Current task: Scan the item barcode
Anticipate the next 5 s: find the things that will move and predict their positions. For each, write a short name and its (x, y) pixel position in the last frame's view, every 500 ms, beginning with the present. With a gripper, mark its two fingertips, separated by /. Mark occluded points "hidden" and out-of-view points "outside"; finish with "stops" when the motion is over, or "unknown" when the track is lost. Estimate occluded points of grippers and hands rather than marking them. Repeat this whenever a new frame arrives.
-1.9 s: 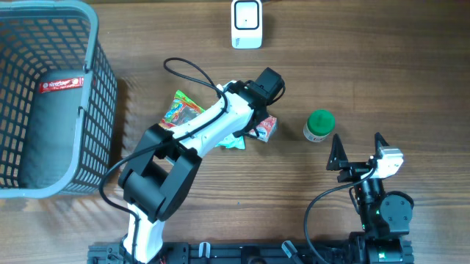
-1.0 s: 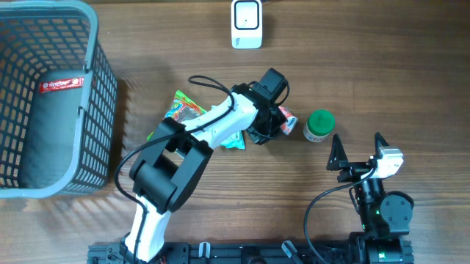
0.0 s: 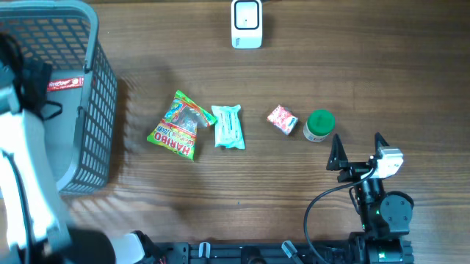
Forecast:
red Nescafe stick sachet: (62, 84) (62, 84) (62, 84) hidden (92, 89) (158, 78) (210, 85) (242, 118) (261, 138) stops
robot's left gripper: (19, 114)/(32, 72) (48, 101)/(58, 67) (59, 101)/(70, 70) (59, 93)/(72, 80) (74, 105)/(74, 105) (45, 70)/(45, 70) (264, 104)/(264, 104) (258, 134)/(268, 135) outside outside outside

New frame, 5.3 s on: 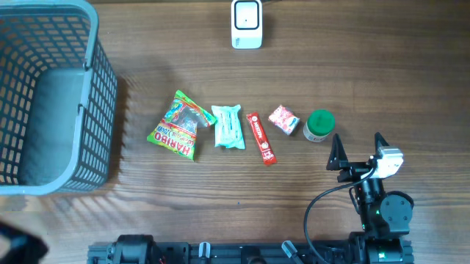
robot's left gripper: outside outside outside outside/(56, 198) (85, 132)/(131, 127) (104, 137)/(143, 131) (110, 144)/(147, 136) stops
robot's right gripper: (336, 135)/(374, 133) (336, 135)/(374, 133) (336, 135)/(374, 133) (336, 135)/(374, 133) (336, 135)/(374, 133) (336, 135)/(374, 133) (336, 135)/(374, 133) (336, 135)/(374, 133) (336, 140)/(375, 139) (358, 91)/(400, 104) (322, 107)/(358, 123)

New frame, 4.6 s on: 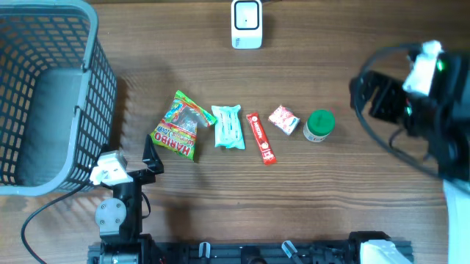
small jar with green lid: (319, 125) (319, 125) (319, 125) (320, 127) (321, 128) (319, 127) (318, 127) (320, 128) (321, 128) (319, 134) (316, 137)
robot's right gripper: (350, 80)/(391, 93) (315, 106)/(350, 121) (304, 120)/(337, 135) (306, 127)/(337, 143) (309, 123)/(339, 138) (295, 129)/(327, 140) (298, 132)/(330, 144) (300, 127)/(331, 139) (309, 124)/(331, 136) (303, 128)/(329, 146) (304, 134)/(329, 156)

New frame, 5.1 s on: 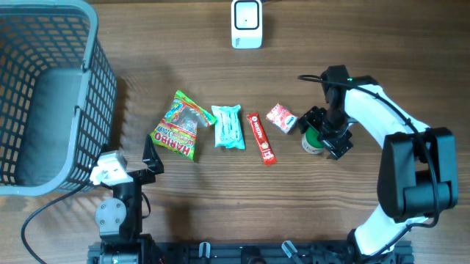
small jar with green lid: (316, 138) (308, 138) (295, 121) (279, 106) (260, 50) (243, 42) hidden hidden hidden (239, 70) (249, 54)
robot's right gripper: (304, 134)/(327, 157) (296, 135)/(311, 152) (285, 115)/(304, 129) (262, 121)/(279, 136) (255, 35)/(275, 37) (239, 10)/(264, 9) (211, 48)/(243, 41) (224, 61)/(254, 57) (228, 62)/(249, 59) (230, 74)/(249, 72) (241, 63)/(254, 73)

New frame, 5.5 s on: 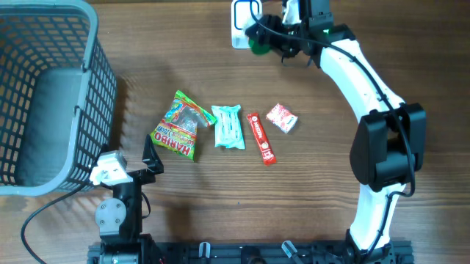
small pink and white packet: (281, 118) (281, 118) (281, 118) (281, 118) (281, 118) (281, 118) (281, 118) (282, 120) (284, 121) (280, 120) (266, 122)
small jar with green lid: (258, 38) (255, 21) (299, 22) (404, 59) (462, 95) (463, 110) stops
robot's right gripper: (249, 29)/(265, 37) (242, 12)/(260, 15) (271, 27)/(289, 32) (411, 42)/(430, 56) (464, 91)/outside (401, 19)/(433, 45) (267, 102)/(296, 118) (271, 111)/(297, 123) (285, 114)/(304, 119) (264, 119)/(285, 124) (256, 119)/(275, 125)

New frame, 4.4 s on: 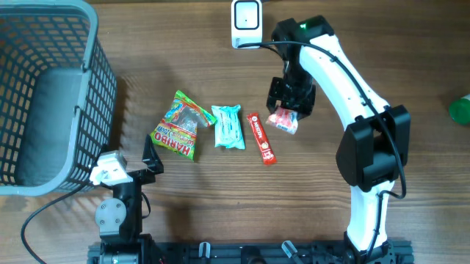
small pink and white packet: (283, 120) (267, 124) (261, 115) hidden hidden hidden (386, 29) (443, 98) stops
robot's right gripper: (272, 116)/(292, 121) (256, 119)/(275, 125) (250, 109)/(269, 115) (242, 23)/(260, 25) outside (248, 5)/(263, 5) (376, 26)/(389, 22) (431, 79)/(468, 87) (261, 74)/(289, 72) (252, 146)/(272, 138) (261, 136)/(262, 135)

